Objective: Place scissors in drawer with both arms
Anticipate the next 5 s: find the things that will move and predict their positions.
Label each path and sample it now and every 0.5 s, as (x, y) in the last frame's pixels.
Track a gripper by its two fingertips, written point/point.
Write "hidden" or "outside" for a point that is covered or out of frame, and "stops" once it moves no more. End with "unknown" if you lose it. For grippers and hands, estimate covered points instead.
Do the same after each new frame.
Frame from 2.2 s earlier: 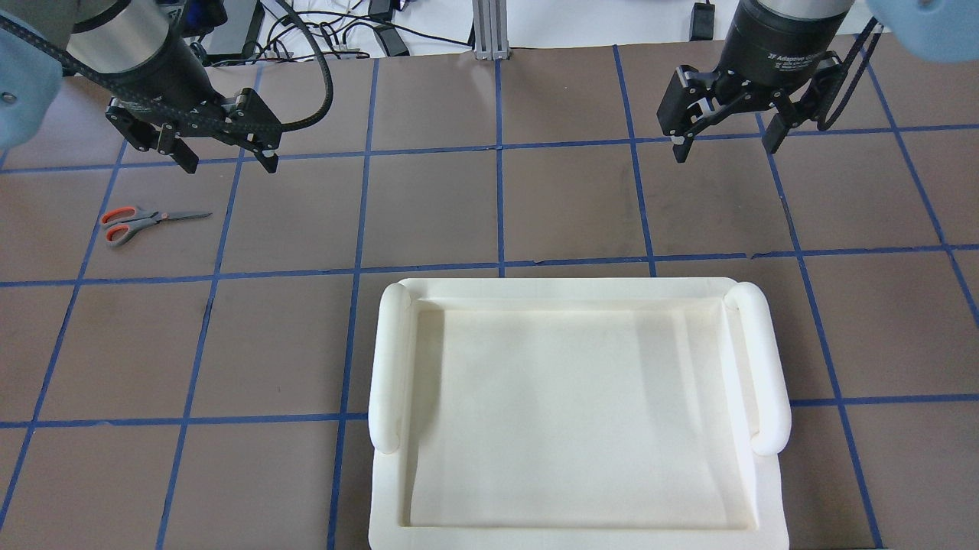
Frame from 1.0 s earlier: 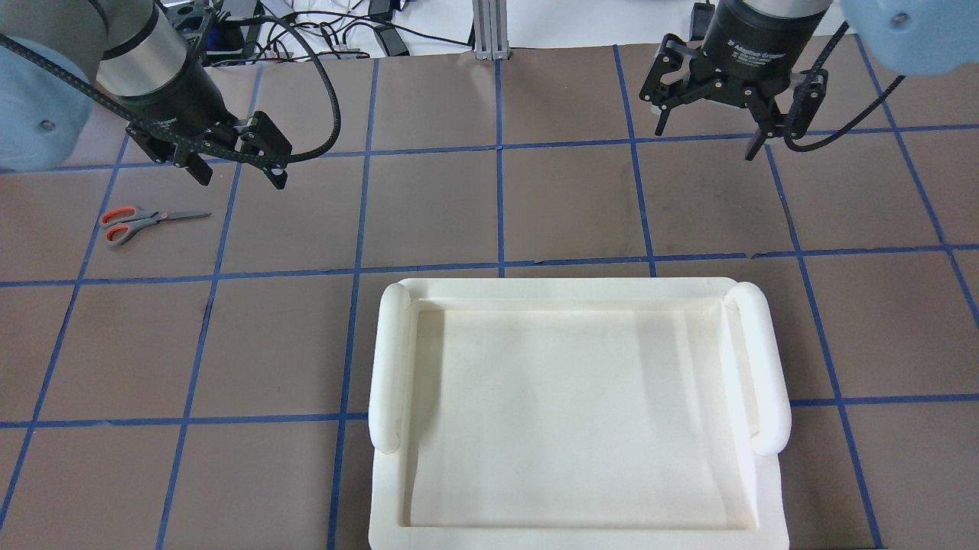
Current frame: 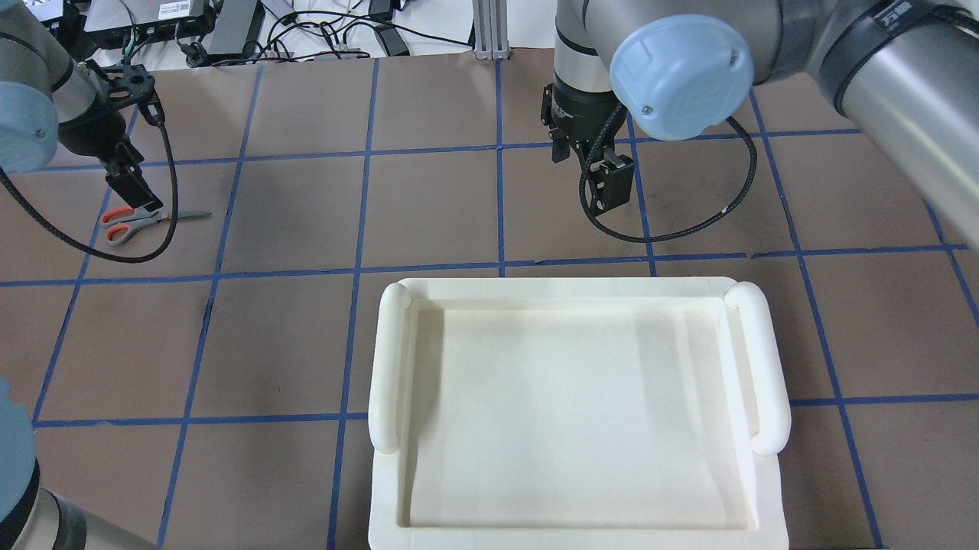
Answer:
orange-handled scissors: (145, 223) (145, 223) (145, 223) (145, 223) (145, 223) (146, 221) (147, 218) (147, 211) (149, 194) (166, 174) (213, 159)
robot's left gripper: (143, 166)/(160, 208) (154, 168)/(145, 212) (155, 182)/(144, 225) (157, 191)/(146, 233) (161, 198)/(151, 237) (163, 204)/(154, 235) (163, 213)/(158, 229) (162, 209)/(158, 225) (167, 190)/(162, 207) (175, 174)/(171, 192) (227, 150)/(220, 169)
robot's right gripper: (563, 163)/(597, 213) (540, 197)/(558, 246) (537, 218)/(547, 266) (540, 245)/(546, 291) (545, 262)/(550, 307) (546, 272)/(550, 315) (543, 272)/(547, 315) (541, 276)/(543, 318) (540, 279)/(543, 320) (540, 283)/(543, 323) (536, 272)/(539, 312)

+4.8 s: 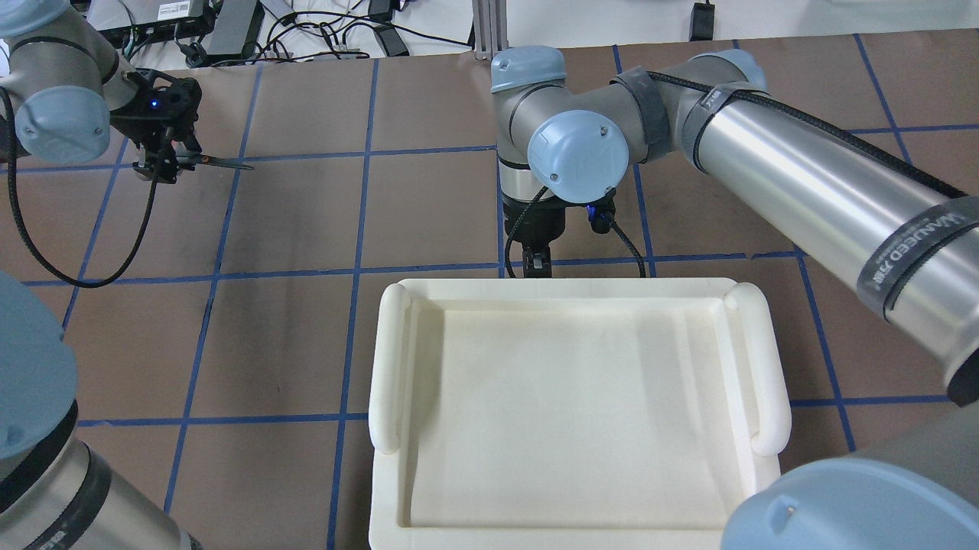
orange-handled scissors: (187, 159) (264, 160) (293, 180) (303, 188) (304, 189) (304, 194) stops
wooden drawer with white handle: hidden hidden (549, 315) (549, 300) (550, 282) (551, 266) (552, 257) (552, 249) stops
robot's left gripper: (203, 156)/(197, 174) (278, 154)/(272, 173) (308, 177)/(302, 196) (315, 184)/(309, 203) (316, 185)/(310, 204) (317, 190)/(311, 209) stops
robot's right gripper: (539, 281)/(542, 321) (530, 253)/(535, 295) (529, 233)/(537, 277) (529, 215)/(539, 257) (533, 198)/(545, 239) (533, 181)/(546, 222) (533, 173)/(548, 213) (533, 164)/(549, 204) (533, 158)/(549, 197) (539, 136)/(558, 179) (587, 95)/(630, 135)

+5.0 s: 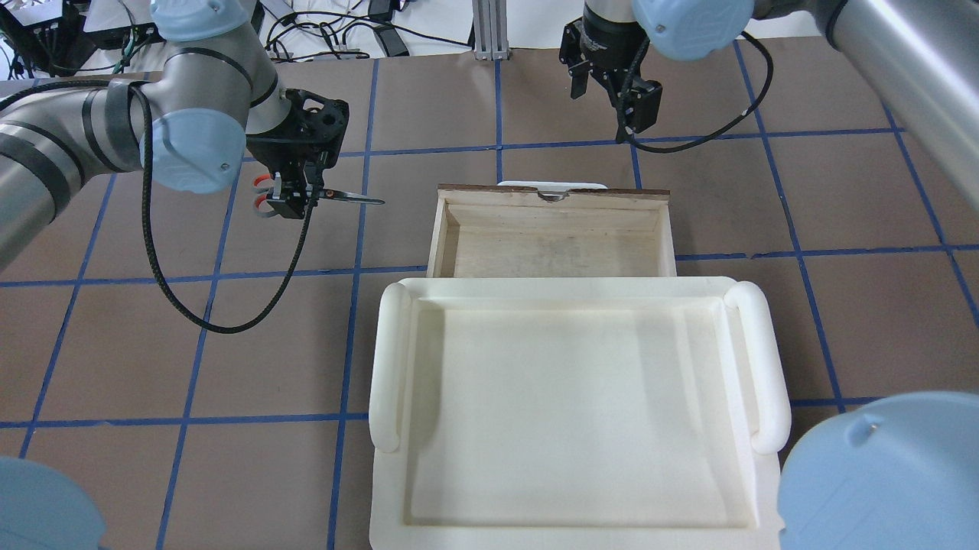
orange-handled scissors: (309, 196) (355, 195) (426, 212) (474, 235) (509, 252) (522, 262) (522, 268) (521, 273) (520, 276) stops
robot's left gripper: (322, 190)/(316, 210) (358, 181)/(354, 202) (456, 215)/(456, 238) (498, 241)/(500, 263) (519, 247)/(521, 269) (528, 258)/(529, 280) (528, 265)/(529, 287) (528, 270)/(529, 291) (527, 274)/(528, 295) (527, 258)/(531, 303) (520, 233)/(526, 288)
robot's right gripper: (581, 98)/(621, 139) (648, 80)/(715, 104) (682, 62)/(758, 74) (700, 59)/(777, 71) (709, 62)/(786, 72) (710, 64)/(788, 73) (710, 70)/(788, 78) (697, 75)/(775, 83) (678, 101)/(755, 100) stops

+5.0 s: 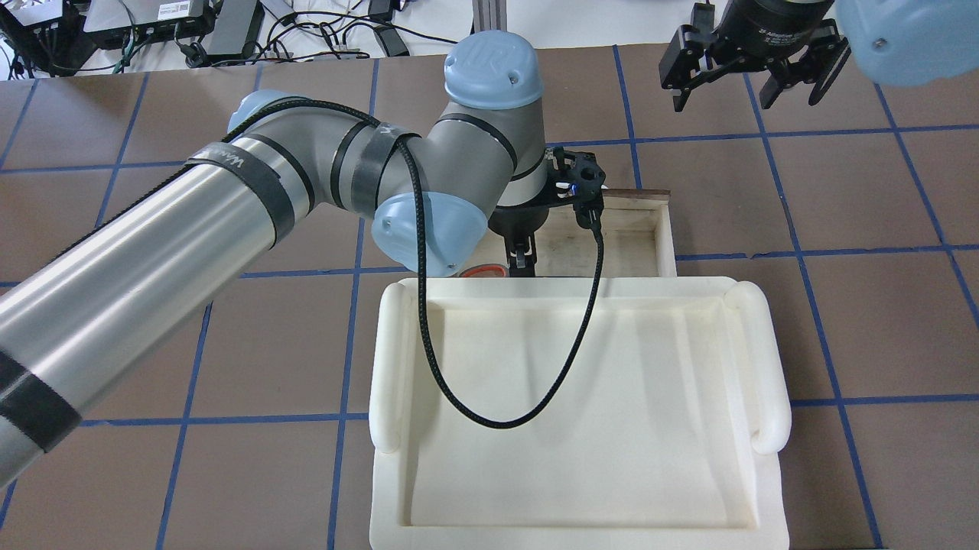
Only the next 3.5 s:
robot's left gripper: (522, 236)/(527, 291) (447, 181)/(462, 238) (334, 143)/(373, 190) (251, 169)/(327, 184) (225, 201)/(308, 195) (218, 208)/(301, 199) (221, 201)/(303, 192) (217, 198)/(298, 189)
robot's right gripper: (680, 104)/(760, 102) (680, 116)/(761, 115) (680, 128)/(765, 128) (680, 132)/(764, 132) (681, 134)/(765, 134) stops

